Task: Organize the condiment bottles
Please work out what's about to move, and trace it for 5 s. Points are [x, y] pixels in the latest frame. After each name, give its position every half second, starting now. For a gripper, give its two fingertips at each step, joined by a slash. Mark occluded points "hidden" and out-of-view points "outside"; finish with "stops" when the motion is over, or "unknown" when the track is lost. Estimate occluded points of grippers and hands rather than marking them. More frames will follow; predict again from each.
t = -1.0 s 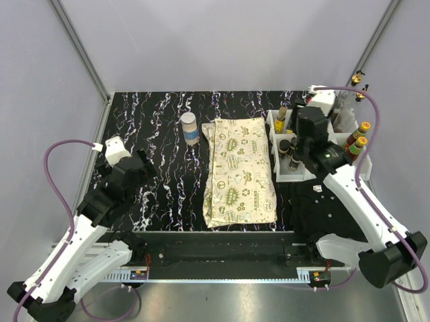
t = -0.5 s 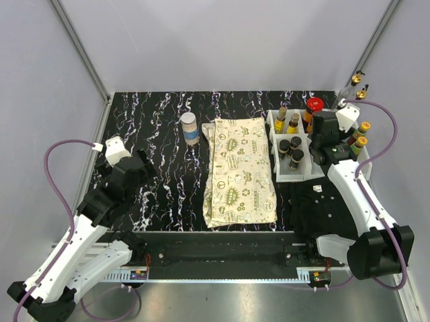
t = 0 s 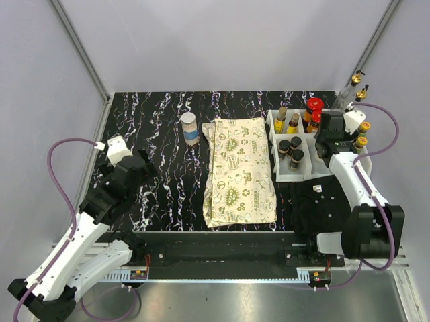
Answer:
blue-label shaker jar with silver lid: [190, 129] [190, 129] [190, 129] [190, 129] [190, 129] [190, 129] [190, 129] [190, 129] [190, 129] [191, 128] [197, 123]
robot's left gripper: [124, 172]/[149, 162] [125, 172]/[150, 163] [126, 172]/[151, 163] [126, 172]/[151, 163] [126, 172]/[151, 164] [131, 171]/[157, 165] [135, 170]/[160, 165] stops
robot's right gripper: [327, 135]/[340, 145] [320, 136]/[332, 144] [316, 131]/[335, 143] [313, 119]/[334, 132] [280, 114]/[302, 119] [224, 125]/[242, 115] [188, 120]/[205, 109] [182, 130]/[198, 119] [181, 128]/[197, 118] [185, 126]/[196, 119] [191, 126]/[203, 119]

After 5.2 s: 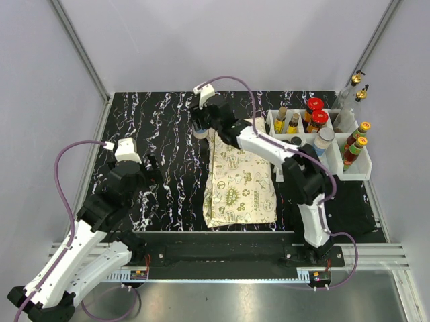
blue-label shaker jar with silver lid: [199, 121] [223, 112] hidden hidden hidden hidden hidden hidden [320, 158] stops
robot's left gripper: [136, 170]/[161, 166] [136, 170]/[161, 166] [135, 170]/[160, 165] [135, 169]/[160, 165] [138, 170]/[163, 166] [150, 170]/[175, 169] [156, 170]/[180, 171] [157, 170]/[181, 171] [164, 173]/[187, 172] [171, 173]/[194, 171] [173, 174]/[196, 171]
robot's right gripper: [192, 120]/[205, 113] [219, 108]/[234, 102] [272, 121]/[291, 121] [310, 139]/[327, 146] [324, 148]/[338, 158] [323, 147]/[335, 158] [321, 148]/[332, 158] [317, 146]/[333, 159] [319, 140]/[337, 154] [319, 133]/[338, 149] [316, 125]/[336, 140]

